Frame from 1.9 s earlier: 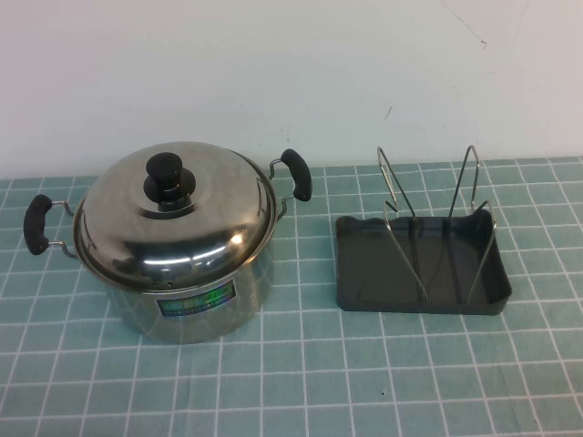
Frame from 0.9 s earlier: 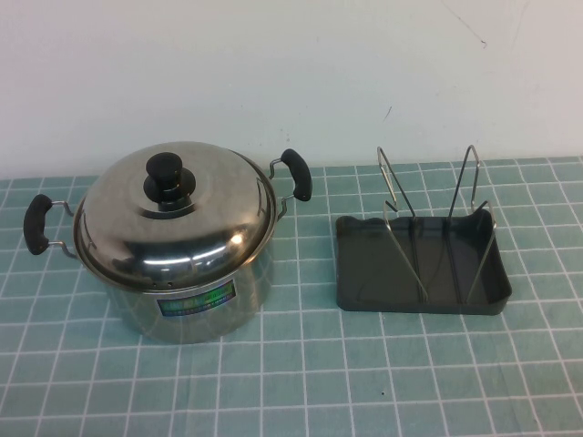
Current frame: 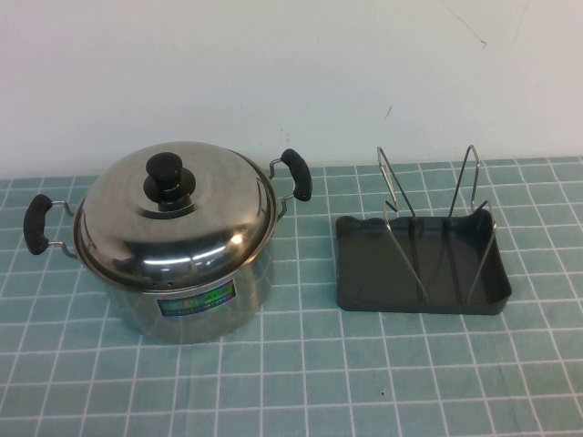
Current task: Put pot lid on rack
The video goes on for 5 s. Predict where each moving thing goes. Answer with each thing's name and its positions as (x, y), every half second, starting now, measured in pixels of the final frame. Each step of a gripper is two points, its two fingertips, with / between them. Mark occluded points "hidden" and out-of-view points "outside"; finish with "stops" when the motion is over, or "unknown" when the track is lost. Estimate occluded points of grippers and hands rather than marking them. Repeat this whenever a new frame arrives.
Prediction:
steel pot lid with black knob: (175, 215) (175, 215) (175, 215) (175, 215) (175, 215) (175, 215) (175, 214) (178, 212) (181, 198) (279, 102) (376, 120)
robot's left gripper: outside outside outside outside outside (74, 123)/(117, 128) (149, 144)/(192, 156) (176, 164)/(206, 174) (183, 142)/(210, 155) (234, 26)/(263, 41) (318, 27)/(351, 45)
robot's right gripper: outside outside outside outside outside outside outside outside outside outside (581, 234)/outside

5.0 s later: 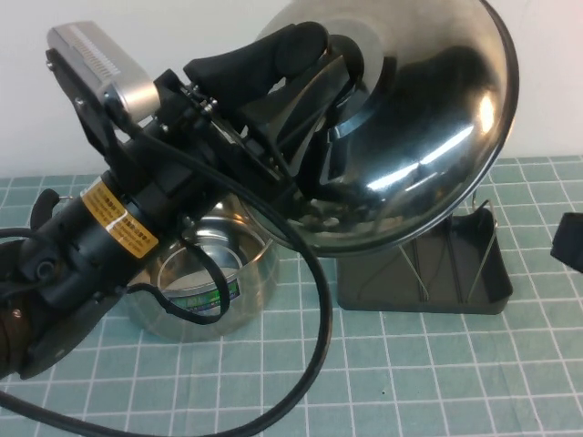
steel pot lid with black knob: (376, 120) (394, 124) (411, 119) (435, 113) (475, 124) (459, 131) (430, 149) (433, 163) (435, 178) (436, 190) (436, 190)
robot's left gripper: (318, 27)/(351, 45) (341, 36)/(374, 52) (350, 64)/(380, 74) (348, 78)/(398, 98) (298, 70)/(355, 81) (310, 111)/(312, 112) (288, 149)/(288, 149) (285, 163)/(286, 164) (185, 138)/(185, 139) (4, 111)/(5, 112) outside
robot's right gripper: (581, 234)/outside (581, 129)/(581, 145) (537, 117)/(534, 125) (531, 121)/(531, 121) (543, 90)/(544, 91) (505, 72)/(506, 73) (445, 115)/(446, 116) (436, 130)/(443, 135) (472, 104)/(487, 115) outside outside

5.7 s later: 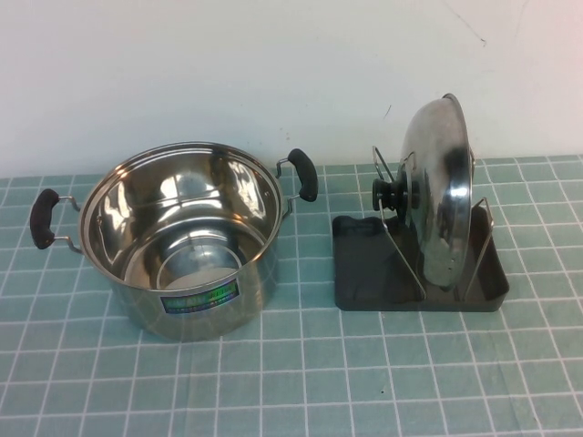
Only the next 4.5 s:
robot's left gripper: outside outside (1, 403)/(1, 403) outside outside stops

